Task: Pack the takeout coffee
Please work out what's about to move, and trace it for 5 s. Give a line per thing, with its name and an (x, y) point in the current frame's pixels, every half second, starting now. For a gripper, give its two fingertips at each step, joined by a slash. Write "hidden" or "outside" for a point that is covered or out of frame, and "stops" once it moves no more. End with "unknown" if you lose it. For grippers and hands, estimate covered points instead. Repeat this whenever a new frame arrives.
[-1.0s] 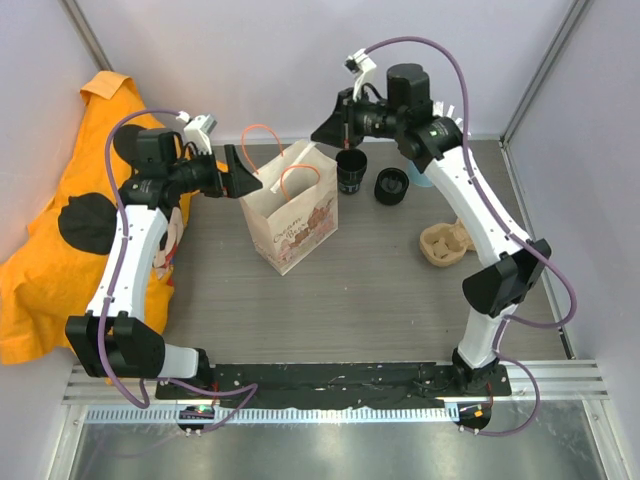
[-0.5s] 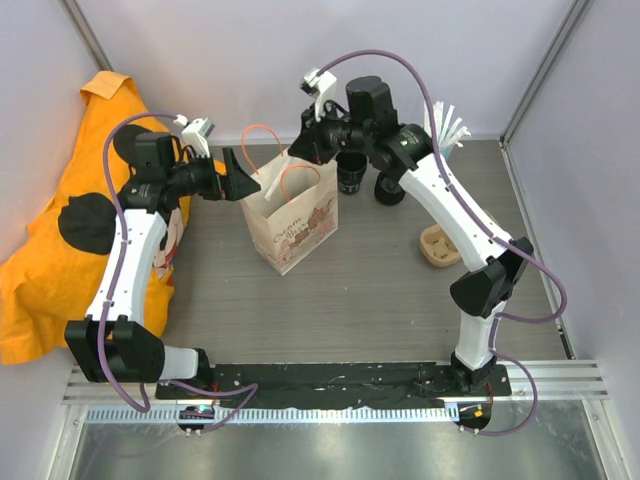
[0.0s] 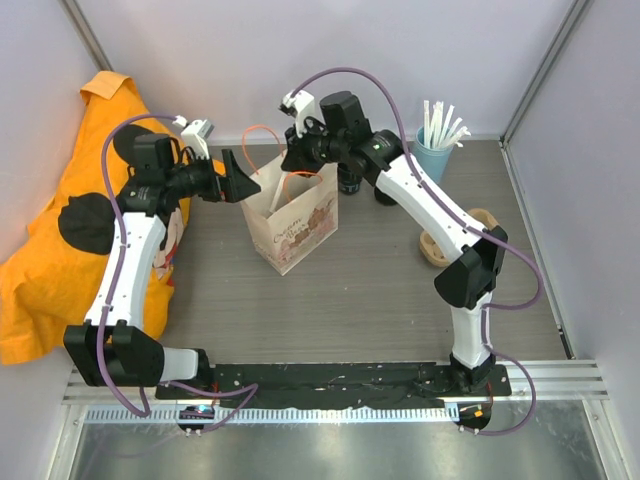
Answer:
paper bag with orange handles: (290, 208) (290, 208) (290, 208) (290, 208) (290, 208) (290, 208) (290, 208) (290, 208) (291, 208) (294, 208) (309, 208)
robot's left gripper: (234, 184)/(259, 186) (229, 184)/(254, 185) (229, 183)/(254, 185) (229, 184)/(254, 185) (230, 184)/(254, 185) (230, 184)/(254, 185) (230, 185)/(254, 185) (231, 187)/(256, 187) (234, 189)/(259, 188) (246, 185)/(270, 185) (261, 174)/(285, 176)
robot's right gripper: (283, 167)/(284, 166) (277, 180)/(278, 179) (277, 189)/(279, 187) (273, 194)/(282, 183) (271, 183)/(284, 167) (290, 144)/(307, 127) (317, 138)/(333, 125) (314, 156)/(326, 146) (319, 160)/(321, 158) (326, 164)/(327, 163) (344, 172)/(345, 172)

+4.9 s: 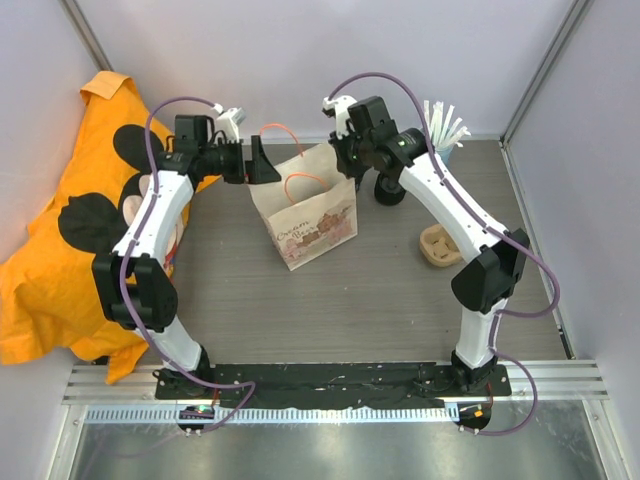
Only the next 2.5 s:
paper bag with orange handles: (306, 206) (323, 217) (330, 222) stops
robot's left gripper: (258, 176)/(281, 177) (280, 171)/(303, 174) (293, 171)/(315, 175) (296, 174)/(318, 179) (284, 159)/(308, 172) (212, 146)/(245, 160)
robot's right gripper: (340, 168)/(341, 168) (363, 189)/(364, 188) (372, 201)/(373, 201) (365, 205)/(381, 196) (361, 190)/(394, 169) (403, 141)/(444, 122)

